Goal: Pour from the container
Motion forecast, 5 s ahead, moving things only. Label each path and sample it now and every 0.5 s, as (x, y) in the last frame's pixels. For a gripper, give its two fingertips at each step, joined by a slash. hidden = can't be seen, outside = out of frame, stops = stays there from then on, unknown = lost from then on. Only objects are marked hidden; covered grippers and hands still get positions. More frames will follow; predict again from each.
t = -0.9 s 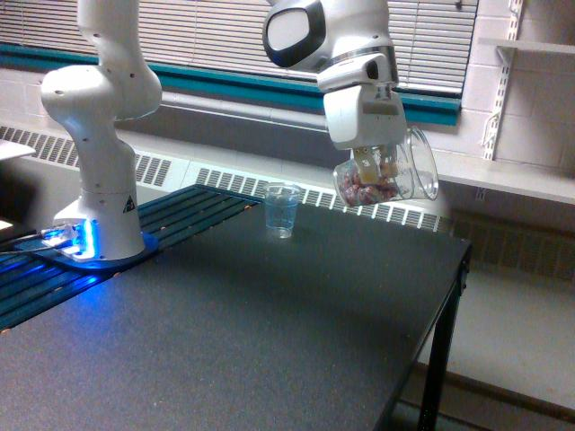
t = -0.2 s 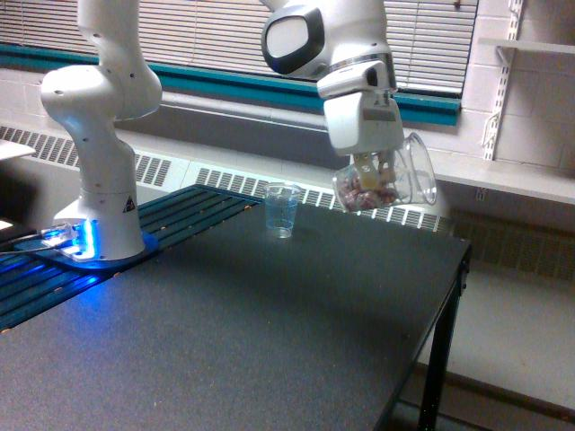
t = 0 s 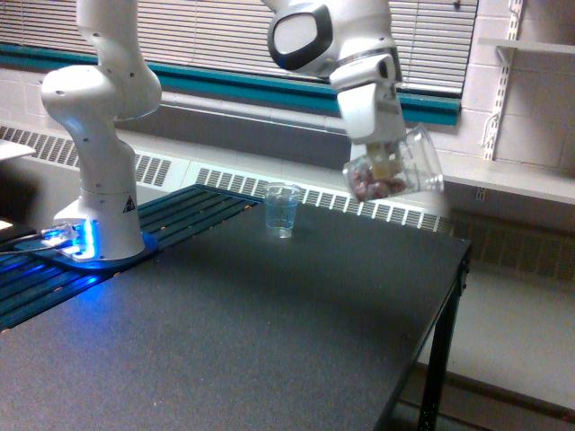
clear plastic container: (394, 168) (401, 141) (380, 131) (350, 135) (328, 139) (308, 142) (290, 146) (281, 146) (273, 150) (265, 161) (259, 169)
small red pieces: (376, 183) (385, 156) (366, 147) (336, 149) (313, 152) (293, 155) (275, 157) (267, 157) (258, 160) (249, 167) (243, 173)
gripper: (387, 182)/(388, 181) (400, 149)/(400, 149) (379, 139)/(378, 139) (349, 140)/(348, 141) (321, 148)/(320, 149) (301, 152)/(299, 152) (289, 151)/(287, 151) (280, 148)/(278, 149) (272, 154)/(270, 154) (264, 164)/(262, 164) (258, 171)/(256, 171)

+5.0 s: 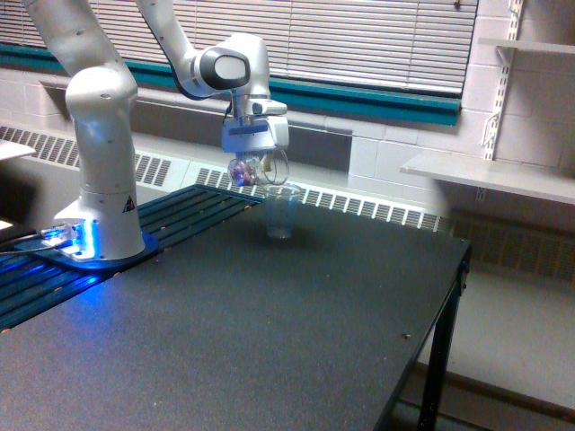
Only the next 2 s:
small red pieces: (243, 173) (251, 170) (257, 174) (269, 186) (282, 218)

